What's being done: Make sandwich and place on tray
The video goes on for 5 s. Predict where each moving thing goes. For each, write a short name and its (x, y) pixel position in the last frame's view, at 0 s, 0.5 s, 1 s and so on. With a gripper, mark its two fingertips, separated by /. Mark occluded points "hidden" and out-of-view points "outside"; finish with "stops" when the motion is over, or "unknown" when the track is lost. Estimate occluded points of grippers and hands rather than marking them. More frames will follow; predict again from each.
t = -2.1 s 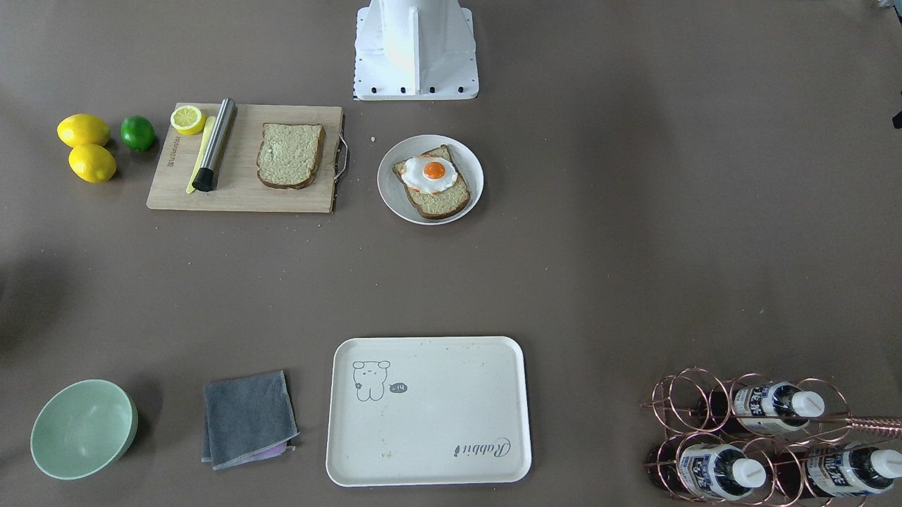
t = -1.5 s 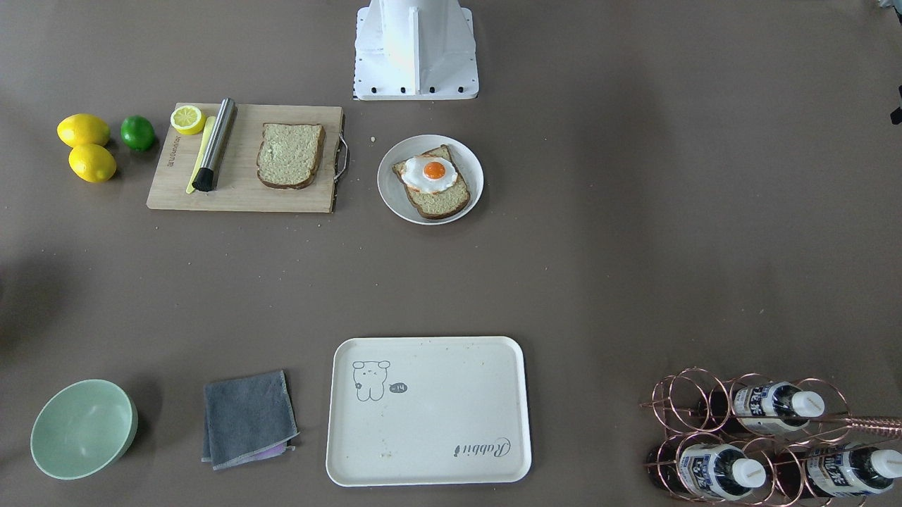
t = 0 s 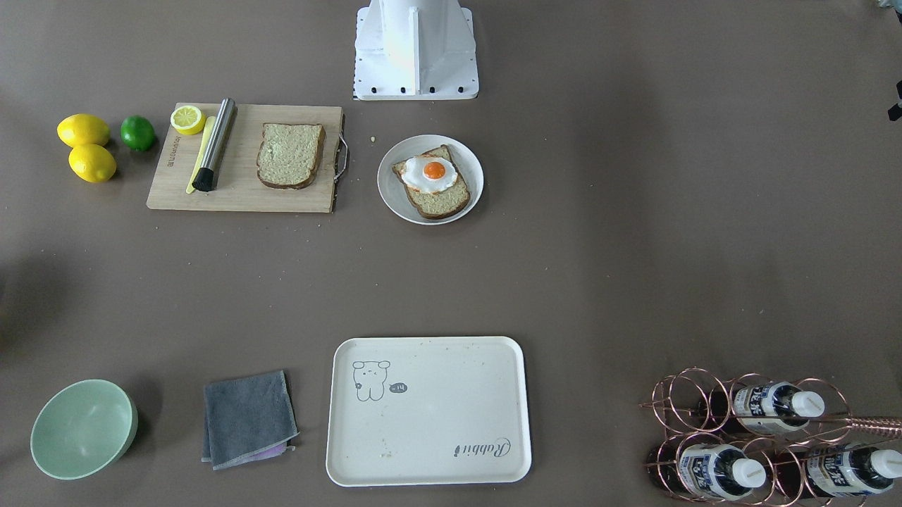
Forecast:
plain bread slice: (290, 155) (290, 155) (290, 155) (290, 155) (290, 155) (290, 155) (290, 155) (291, 155) (291, 155) (302, 154) (352, 147)
robot's right gripper: outside outside outside (28, 191)/outside (179, 182)/(128, 189) (268, 158)/(225, 161) (284, 152)/(245, 154) (286, 157)/(250, 159) (278, 159)/(264, 160) (279, 156)/(276, 156) (325, 143)/(323, 144)

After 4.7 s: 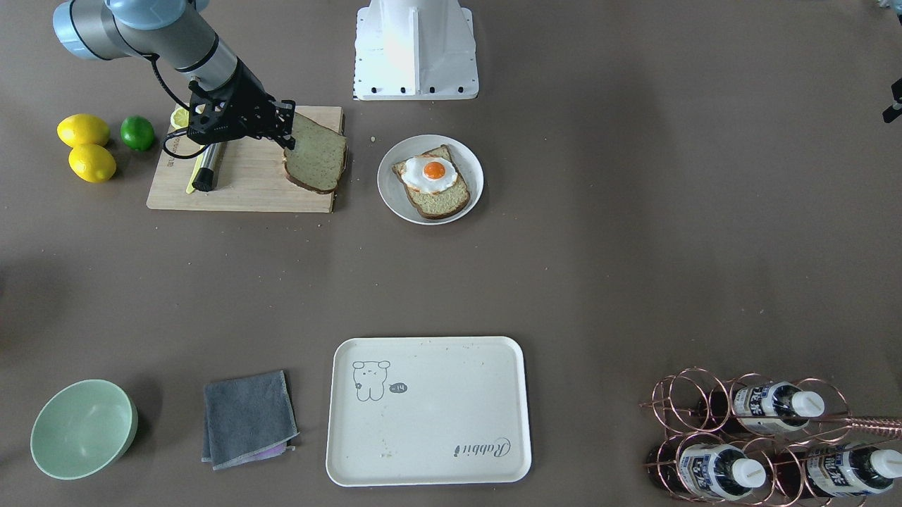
plain bread slice: (314, 152) (379, 145) (401, 152) (423, 160) (435, 165) stops
robot's left gripper: outside/(884, 115) outside/(884, 115) outside/(884, 115) outside/(884, 115) outside/(884, 114) outside/(885, 113) (890, 137)/(842, 133) (756, 146)/(712, 142) (628, 152)/(582, 149) (537, 166)/(495, 164) (504, 167)/(476, 165)
robot's right gripper: (294, 148)/(292, 149) (360, 141)/(358, 142) (412, 150)/(410, 151) (413, 159)/(411, 160) (412, 173)/(410, 174) (418, 174)/(406, 181) (413, 174)/(374, 193) (355, 200)/(312, 214) (253, 224)/(211, 238) (167, 237)/(124, 250) (128, 237)/(84, 250)

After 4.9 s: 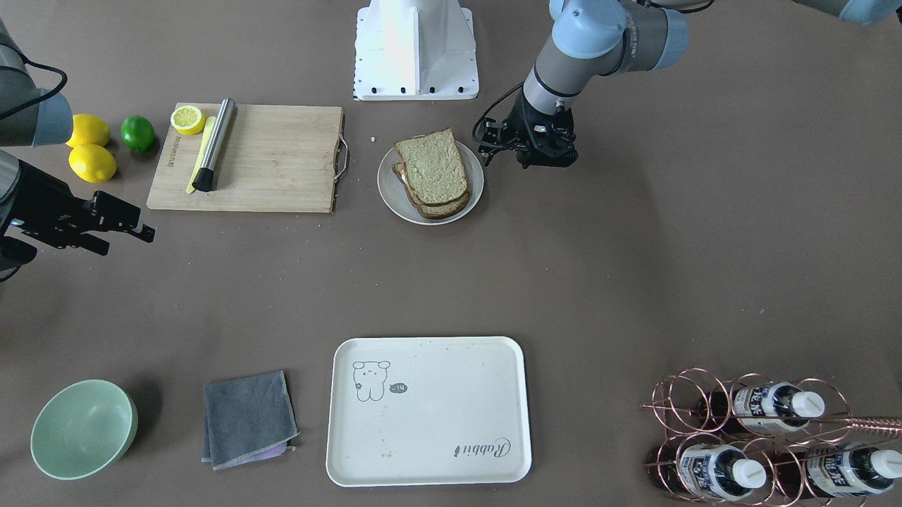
plain bread slice: (433, 166) (431, 167) (429, 168) (421, 196) (415, 233) (422, 301) (429, 368) (433, 403) stops
round white plate: (430, 179) (428, 180) (427, 180) (422, 213) (418, 254) (425, 319) (432, 385) (435, 418) stops
bread slice with fried egg: (433, 182) (431, 182) (430, 182) (424, 215) (420, 255) (427, 321) (433, 388) (437, 421) stops
robot's left gripper: (509, 165)/(477, 163) (493, 174)/(468, 171) (480, 174)/(469, 173) (472, 176)/(471, 176) (473, 244)/(472, 244) (488, 363)/(487, 363) (497, 383)/(490, 385) (572, 347)/(531, 356) (748, 314)/(694, 317) outside/(852, 254) outside
robot's right gripper: (133, 238)/(90, 250) (124, 237)/(80, 250) (126, 237)/(82, 249) (127, 235)/(83, 248) (125, 234)/(81, 248) (123, 223)/(78, 238) (125, 221)/(80, 236) (129, 227)/(83, 240) (53, 248)/outside outside outside

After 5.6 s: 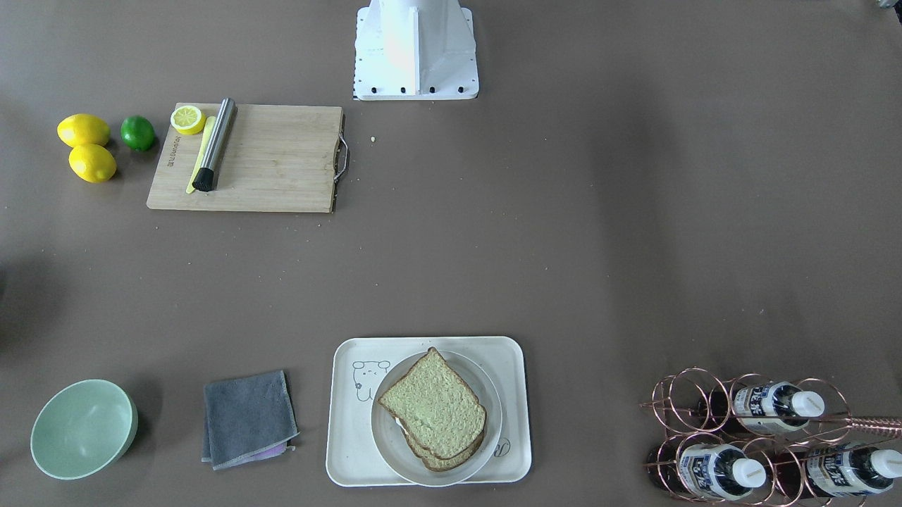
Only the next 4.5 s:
robot's left gripper: outside outside outside outside stops

